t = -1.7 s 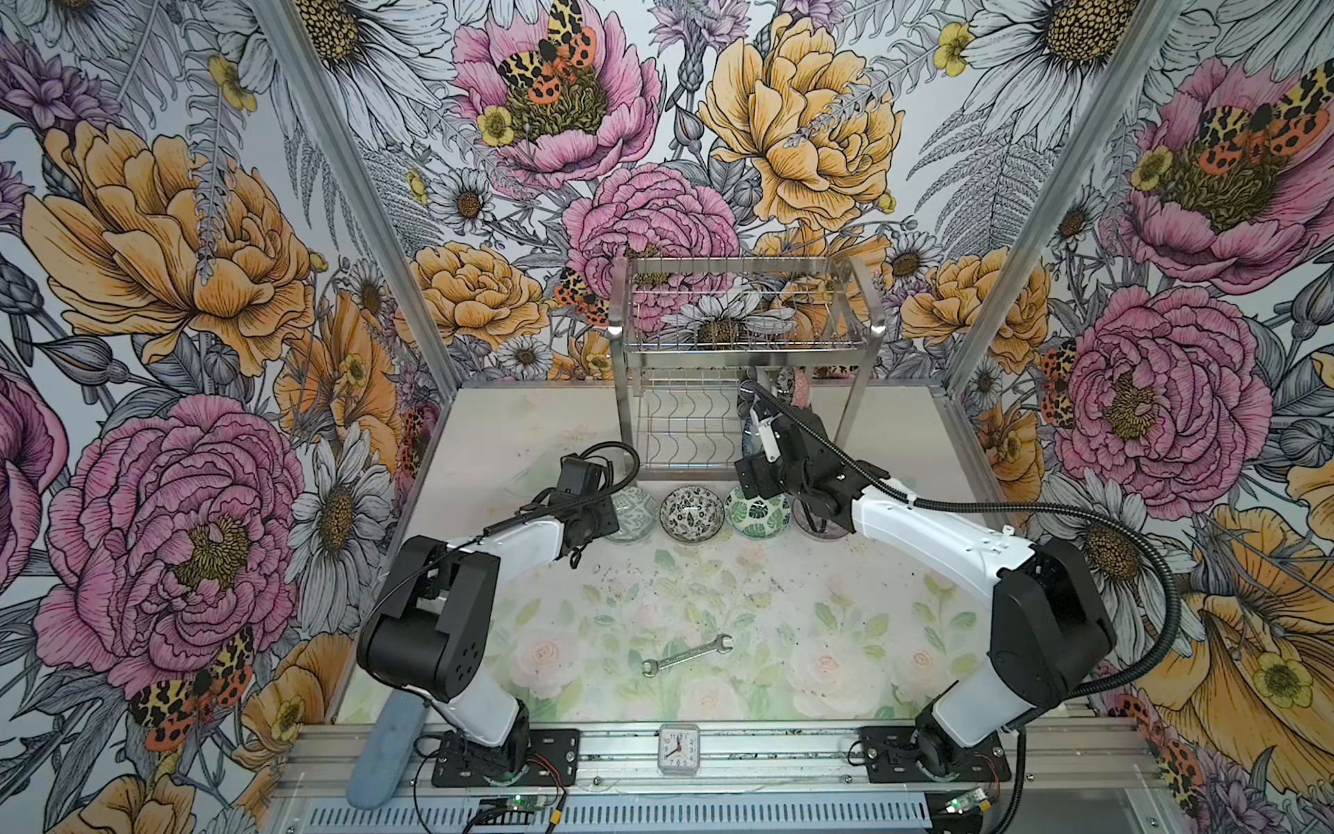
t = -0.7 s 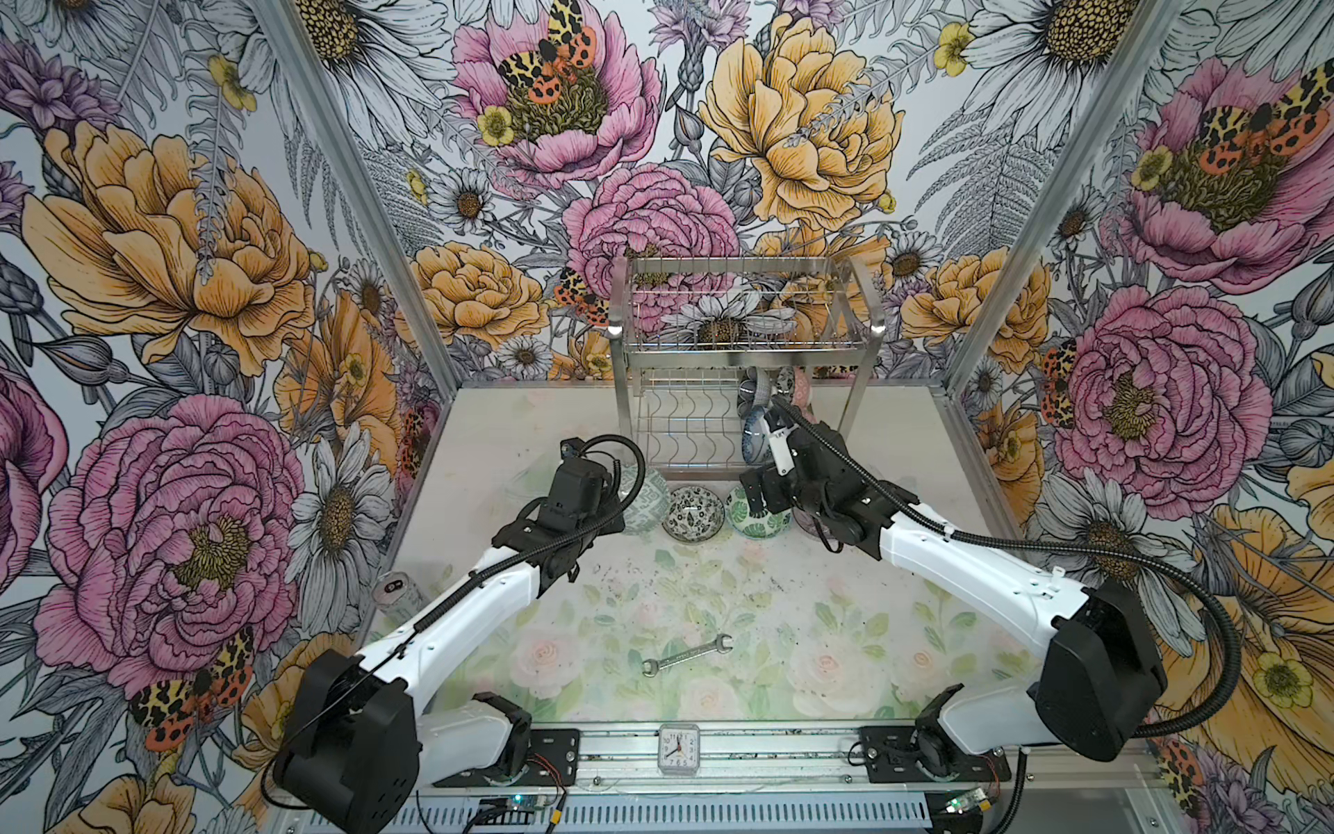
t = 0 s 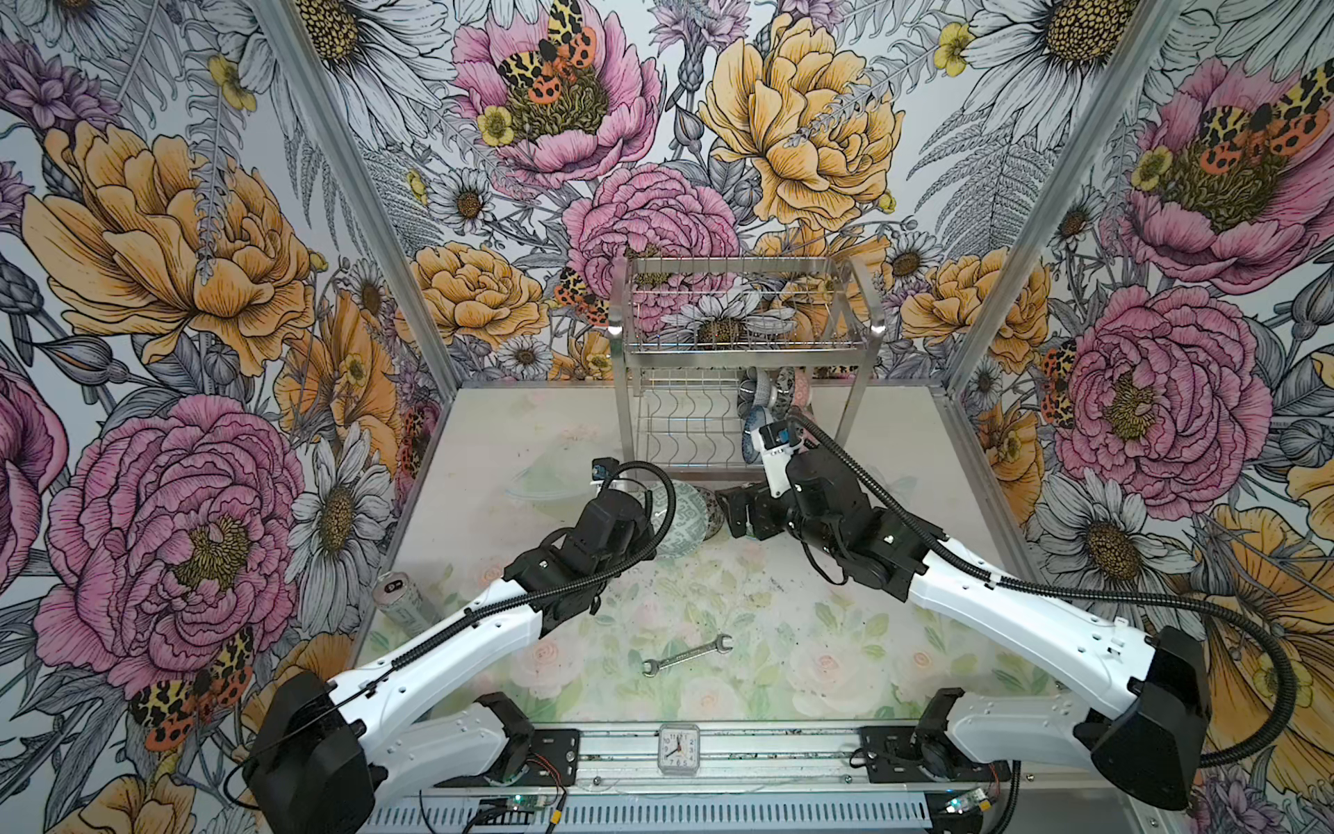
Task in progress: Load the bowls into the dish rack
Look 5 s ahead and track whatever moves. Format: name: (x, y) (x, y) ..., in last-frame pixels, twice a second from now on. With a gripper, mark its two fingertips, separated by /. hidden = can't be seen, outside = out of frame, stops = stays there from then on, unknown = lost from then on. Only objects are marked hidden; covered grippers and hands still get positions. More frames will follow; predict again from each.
pale green patterned bowl: (673, 519) (680, 482) (688, 461) (695, 452) (705, 448) (714, 438) (724, 425) (728, 408) (725, 394) stops
left gripper: (654, 532)/(648, 540) (671, 496)/(665, 505) (677, 477)/(671, 486) (679, 467)/(673, 475) (664, 434)/(658, 458) (593, 442)/(588, 472) (582, 458)/(578, 490) stops
right gripper: (719, 498)/(732, 534) (707, 482)/(715, 517) (719, 455)/(725, 486) (721, 458)/(724, 475) (728, 454)/(732, 464) (727, 440)/(736, 449) (727, 428)/(738, 432) (725, 410)/(736, 411) (721, 392)/(732, 392) stops

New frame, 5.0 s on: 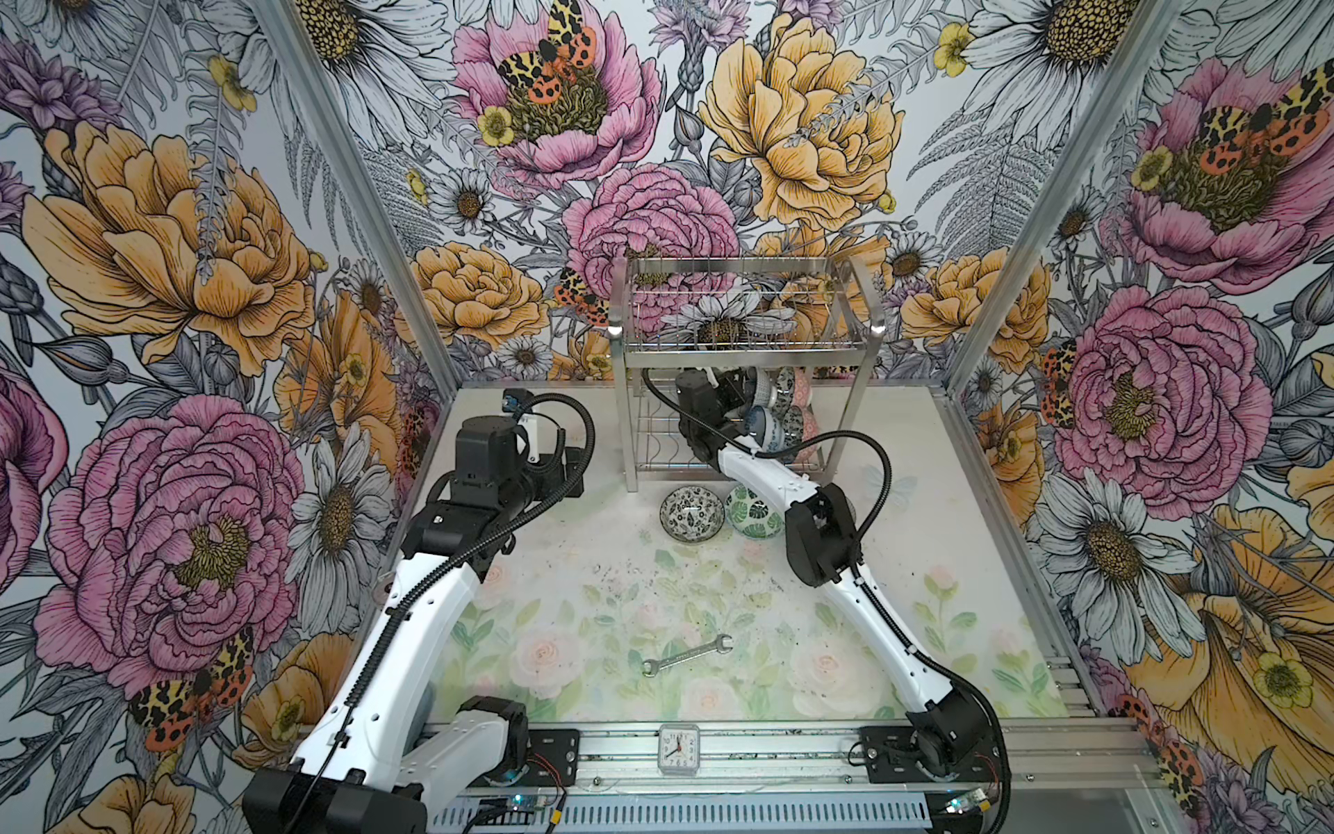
left gripper: (584, 457)/(579, 490) (584, 457)/(579, 490) (584, 457)/(579, 490) (584, 457)/(579, 490) (585, 457)/(581, 491) (608, 472)/(604, 503) (634, 515)/(629, 546) (654, 534)/(650, 565) (672, 530)/(667, 559) (686, 520)/(676, 543) (683, 518)/(675, 532)
right gripper: (721, 388)/(734, 386) (717, 386)/(738, 382) (723, 386)/(748, 382) (732, 390)/(759, 389) (716, 454)/(732, 474) (732, 476)/(745, 507) (744, 479)/(755, 511) (748, 480)/(759, 513) stops

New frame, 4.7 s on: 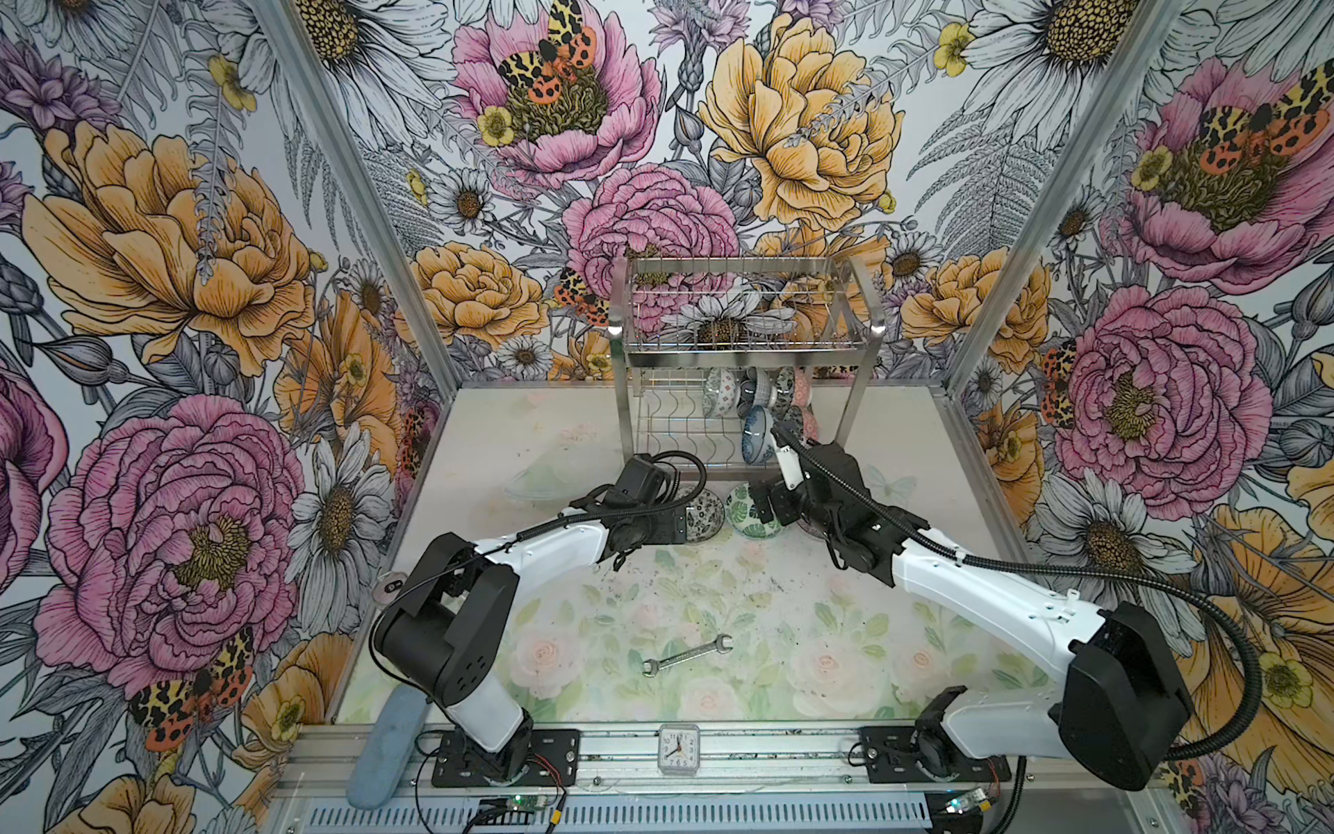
black floral bowl with pink outside: (694, 513) (694, 513) (696, 515) (698, 519) (688, 506) (692, 486) (706, 475) (711, 473) (715, 473) (711, 479) (719, 465)
left gripper: (690, 517)/(680, 538) (680, 519)/(673, 530) (680, 517)/(673, 528) (680, 517)/(673, 528) (666, 512)/(660, 523) (668, 499)/(662, 510) (682, 490)/(676, 500) (689, 488)/(682, 499) (692, 488)/(686, 500) (672, 457)/(664, 486) (630, 447)/(624, 481)
right gripper: (750, 488)/(761, 521) (750, 488)/(761, 521) (750, 488)/(761, 521) (755, 490)/(765, 523) (758, 490)/(769, 523) (739, 488)/(751, 523) (720, 486)/(731, 522) (725, 484)/(733, 509) (736, 482)/(740, 494) (732, 487)/(736, 500) (733, 473)/(739, 482)

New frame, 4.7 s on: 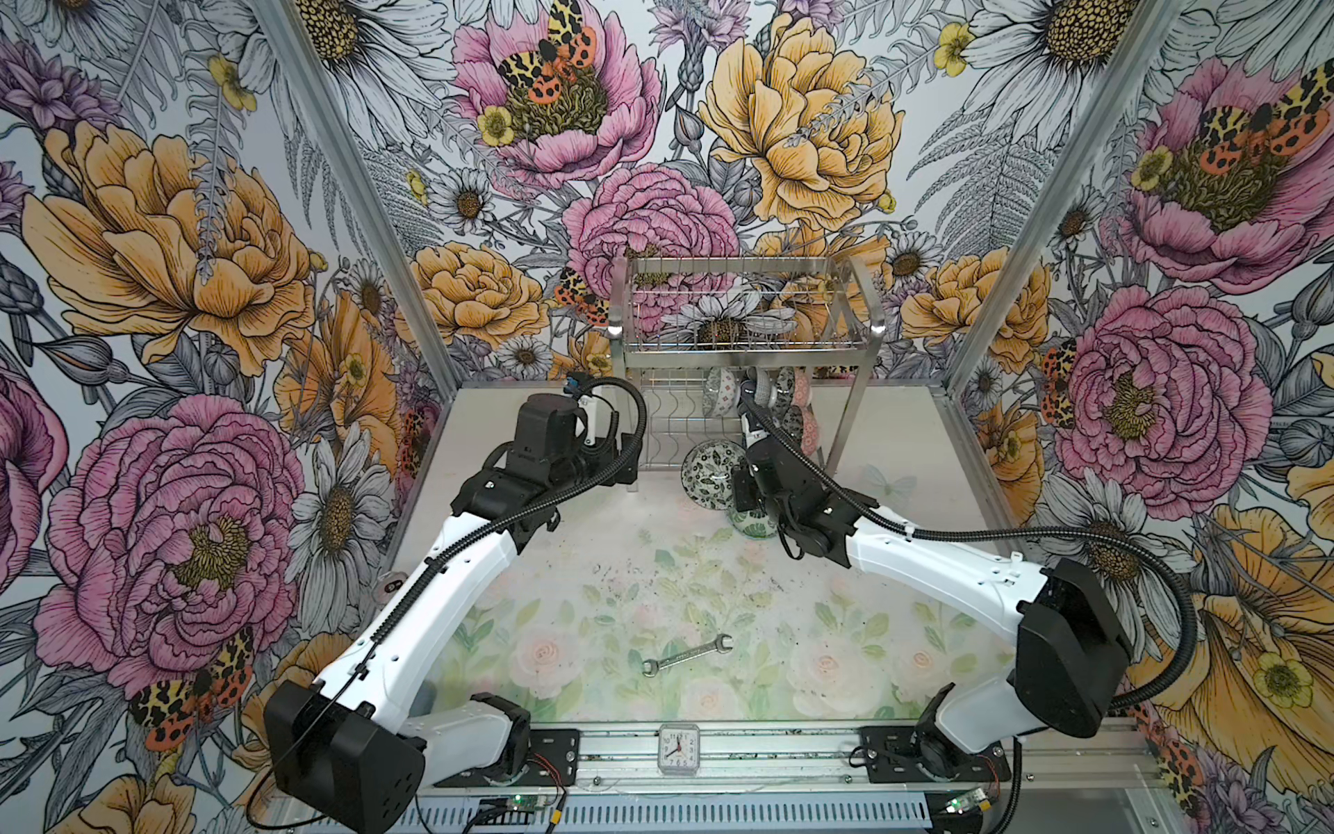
black floral bowl with pink outside: (713, 475) (723, 459) (734, 442) (734, 437) (734, 434) (732, 432) (732, 432) (732, 432) (732, 432) (732, 432) hidden
left gripper: (640, 444)/(634, 477) (623, 449)/(618, 483) (607, 455)/(602, 488) stops
right gripper: (734, 484)/(738, 496) (733, 466)/(740, 473) (732, 448)/(742, 450) (730, 443)/(740, 444) (730, 439)/(740, 439) (730, 436)/(740, 436) (728, 436)/(740, 434) (722, 434)/(742, 430) (715, 434)/(738, 427) (717, 438)/(744, 432) (702, 452)/(721, 475)

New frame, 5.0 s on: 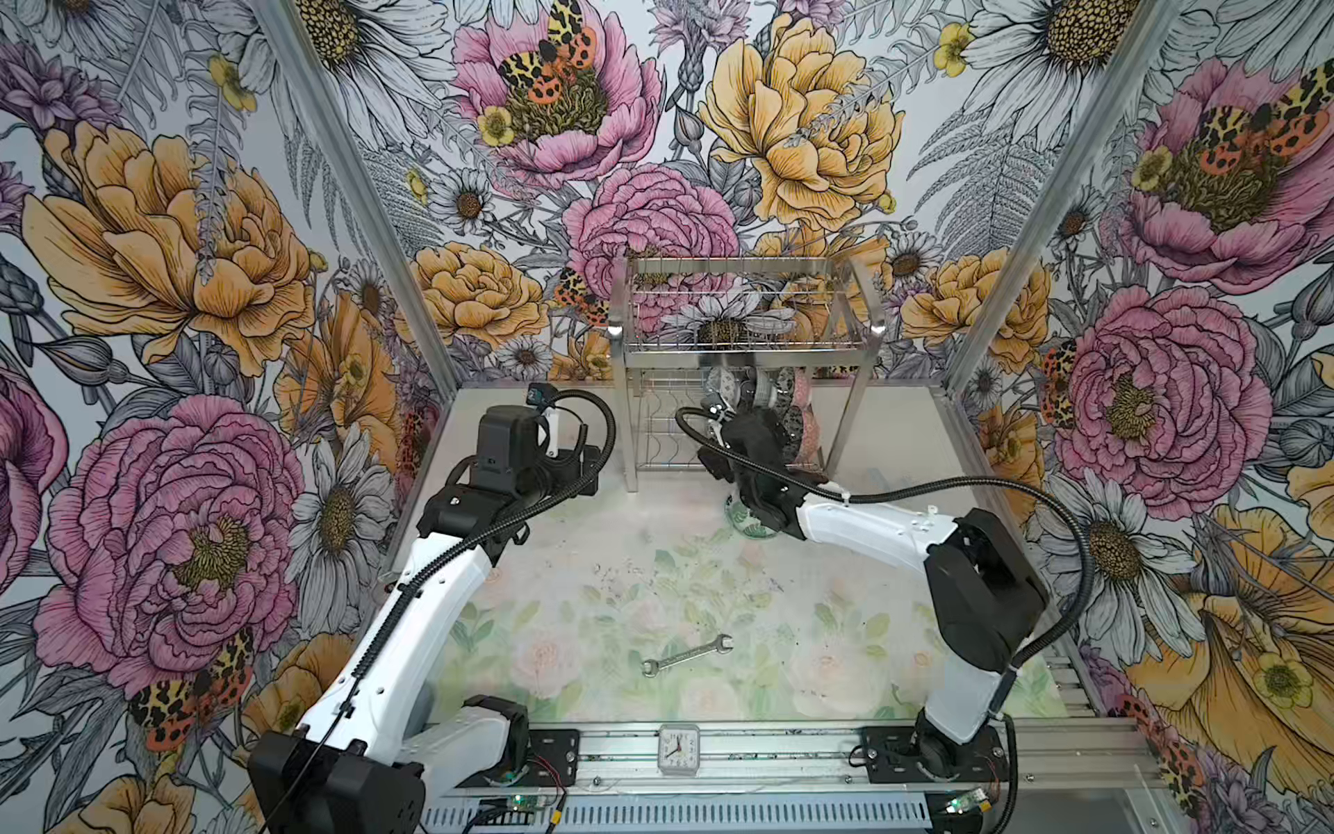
green leaf-patterned bowl: (759, 511) (759, 511) (759, 511) (759, 511) (759, 511) (759, 511) (761, 511) (761, 517) (763, 521) (748, 502) (734, 484)
left gripper: (598, 455)/(594, 488) (644, 473)/(639, 504) (690, 491)/(685, 519) (732, 500)/(725, 528) (745, 505)/(736, 524) (746, 509)/(736, 525) (742, 513)/(736, 523) (742, 513)/(736, 523) (742, 513)/(736, 523) (728, 501)/(722, 512) (715, 490)/(709, 500)
right gripper: (702, 452)/(721, 475) (730, 459)/(745, 486) (757, 465)/(768, 496) (780, 467)/(788, 502) (787, 471)/(795, 505) (790, 471)/(796, 507) (790, 471)/(796, 507) (790, 473)/(796, 509) (790, 473)/(796, 509) (770, 470)/(783, 507) (750, 467)/(769, 505)

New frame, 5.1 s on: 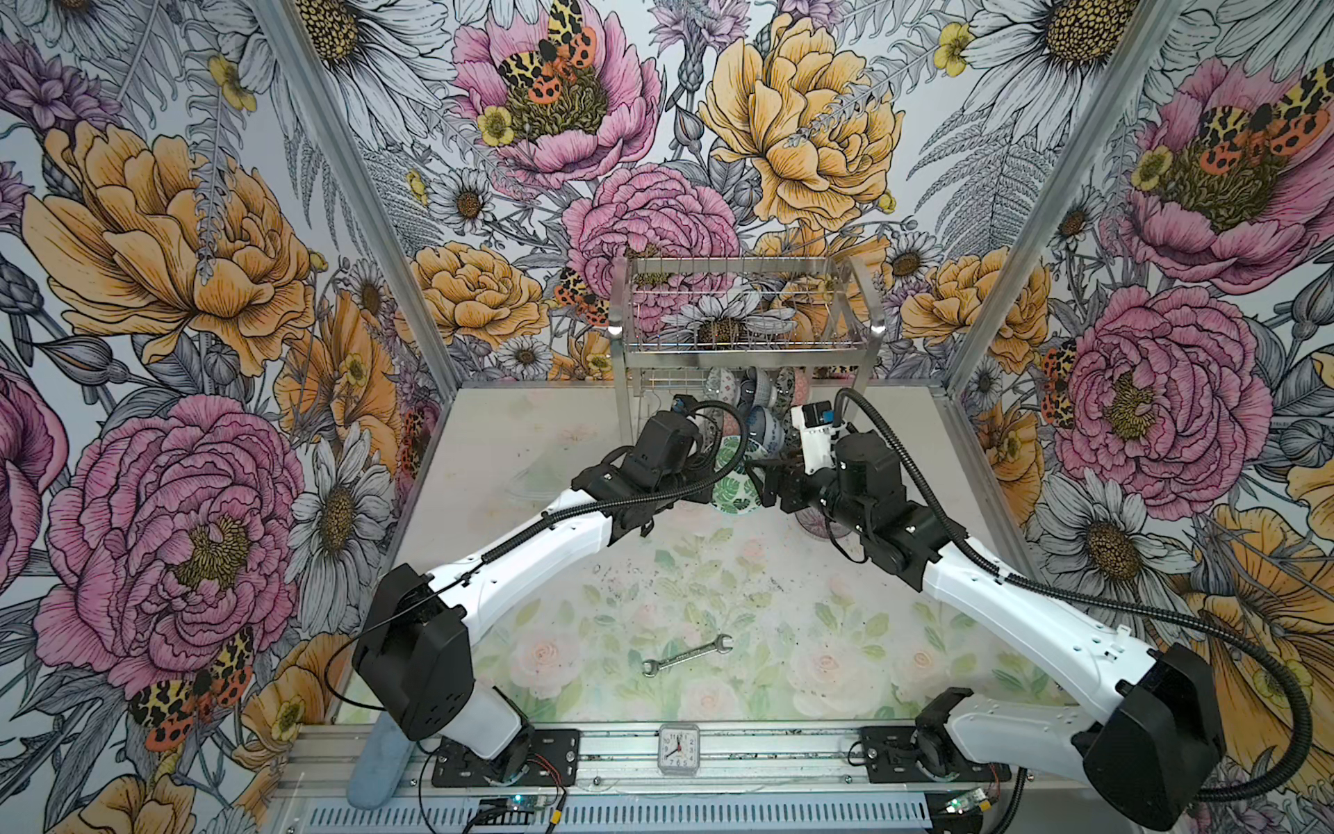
green leaf-patterned bowl: (732, 482) (728, 464) (730, 463) (720, 468) (700, 445) (696, 423) (692, 409) (698, 399) stops
left gripper: (713, 488)/(707, 498) (709, 479)/(703, 489) (710, 471)/(703, 485) (695, 450)/(687, 482) (618, 448)/(612, 484) (597, 463)/(593, 496) (586, 461)/(581, 494) stops
right gripper: (744, 465)/(763, 502) (747, 457)/(761, 491) (754, 462)/(761, 478) (741, 468)/(747, 480) (721, 455)/(725, 467) (703, 431)/(712, 437) (692, 415)/(702, 417) (700, 399)/(710, 399) (700, 390)/(711, 390) stops

